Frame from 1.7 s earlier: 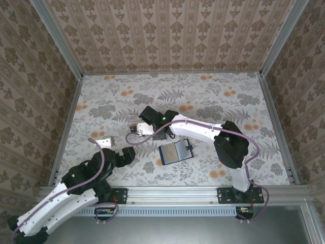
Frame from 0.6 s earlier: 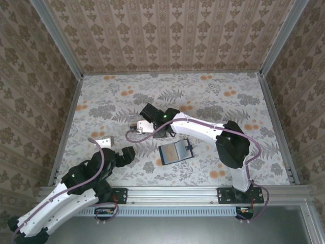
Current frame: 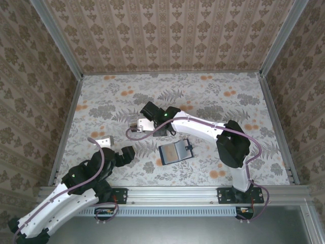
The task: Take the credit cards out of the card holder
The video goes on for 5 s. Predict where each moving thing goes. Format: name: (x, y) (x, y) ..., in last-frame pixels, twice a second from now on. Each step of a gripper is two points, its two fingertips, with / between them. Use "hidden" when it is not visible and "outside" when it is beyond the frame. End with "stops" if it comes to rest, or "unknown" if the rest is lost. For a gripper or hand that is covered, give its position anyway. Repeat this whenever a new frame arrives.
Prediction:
navy card holder: (176, 151) (176, 151) (176, 151) (176, 151) (176, 152) (176, 152) (175, 153) (172, 155) stops
gold credit card: (170, 153) (170, 153) (170, 153) (170, 153) (170, 153) (170, 153) (168, 154) (166, 155) stops
robot's left gripper: (114, 152)/(131, 148) (114, 152)/(131, 148) (114, 152)/(131, 148) (114, 152)/(130, 148) (120, 152)/(136, 148) (134, 150)/(149, 147) (141, 151)/(156, 149) (151, 150)/(164, 148) (159, 154)/(171, 153) stops
robot's right gripper: (158, 126)/(158, 126) (158, 125)/(158, 124) (157, 128)/(156, 123) (157, 123)/(157, 116) (165, 121)/(169, 115) (184, 142)/(190, 139) (187, 148)/(192, 147) (182, 150)/(186, 149) stops

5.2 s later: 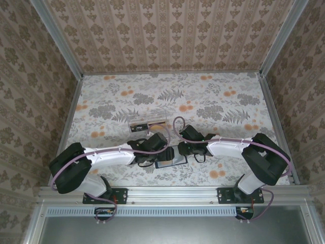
robot's left gripper: (157, 155)/(171, 154) (160, 154)/(173, 154) (158, 155)/(171, 154) (158, 155)/(172, 155) (160, 155)/(176, 154) (161, 154)/(177, 153) (160, 154)/(176, 153) (151, 151)/(160, 149) (155, 153)/(156, 153) (159, 155)/(159, 155) (160, 155)/(160, 155)
robot's right gripper: (180, 150)/(185, 149) (180, 150)/(185, 149) (180, 150)/(185, 149) (180, 150)/(185, 149) (180, 149)/(185, 149) (180, 149)/(185, 148) (182, 147)/(188, 146) (178, 147)/(182, 146) (170, 152)/(174, 152) (170, 155)/(174, 155) (170, 154)/(172, 154)

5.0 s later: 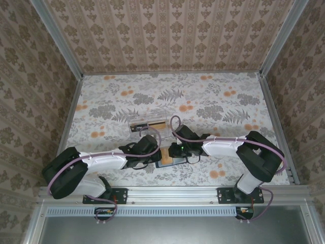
gold credit card: (166, 156) (168, 155) (171, 154) (172, 154) (172, 154) (174, 152) (184, 145) (176, 132) hidden hidden hidden
robot's left gripper: (160, 155)/(160, 155) (160, 155)/(160, 155) (158, 156)/(158, 156) (164, 155)/(164, 155) (165, 155)/(165, 155) (164, 155)/(165, 155) (162, 152)/(164, 152) (131, 138)/(147, 136) (114, 146)/(130, 143) (111, 149)/(127, 147) (111, 151)/(127, 148)
robot's right gripper: (170, 154)/(172, 154) (173, 153)/(173, 153) (176, 150)/(177, 150) (177, 152)/(177, 152) (173, 152)/(176, 153) (177, 150)/(178, 150) (188, 144)/(188, 144) (181, 129)/(182, 129) (159, 128)/(159, 128) (158, 128)/(157, 128) (155, 126)/(154, 125)

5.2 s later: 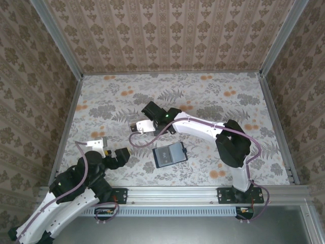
robot's left gripper: (111, 151)/(127, 149) (111, 152)/(127, 149) (111, 152)/(127, 150) (111, 152)/(127, 150) (111, 152)/(127, 150) (111, 152)/(127, 150) (111, 152)/(127, 150) (111, 152)/(127, 150) (111, 152)/(127, 150) (125, 154)/(139, 151) (139, 156)/(150, 153)
robot's right gripper: (155, 125)/(155, 124) (157, 124)/(157, 124) (158, 124)/(158, 124) (158, 124)/(157, 121) (157, 125)/(156, 119) (158, 127)/(157, 120) (157, 128)/(156, 121) (156, 123)/(156, 118) (159, 123)/(160, 117) (175, 122)/(181, 117) (183, 145)/(188, 143)

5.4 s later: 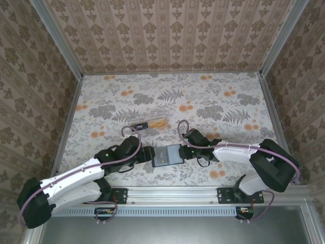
robot's left gripper: (141, 155)/(152, 152) (143, 155)/(153, 153) (147, 151)/(154, 149) (151, 154)/(157, 152) (150, 156)/(157, 154) (152, 157)/(158, 156) (152, 158)/(161, 157) (152, 156)/(161, 155) (152, 158)/(162, 157) (155, 157)/(166, 157) (154, 154)/(165, 154)
robot's right gripper: (181, 153)/(186, 152) (178, 158)/(183, 157) (174, 155)/(179, 154) (173, 157)/(177, 156) (172, 157)/(177, 155) (172, 157)/(177, 155) (172, 157)/(177, 155) (173, 157)/(178, 156) (173, 157)/(178, 156) (173, 157)/(178, 156) (176, 155)/(181, 154)

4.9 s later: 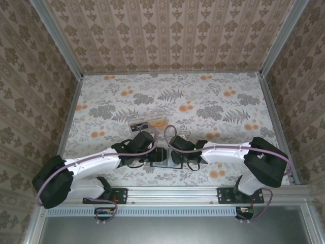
robot's left gripper: (154, 156)/(165, 155) (154, 156)/(165, 156) (155, 156)/(166, 156) (155, 157)/(166, 157) (158, 157)/(169, 157) (161, 156)/(172, 156) (159, 154)/(169, 154) (154, 157)/(165, 156) (154, 158)/(165, 158) (157, 158)/(168, 158) (157, 158)/(171, 157)

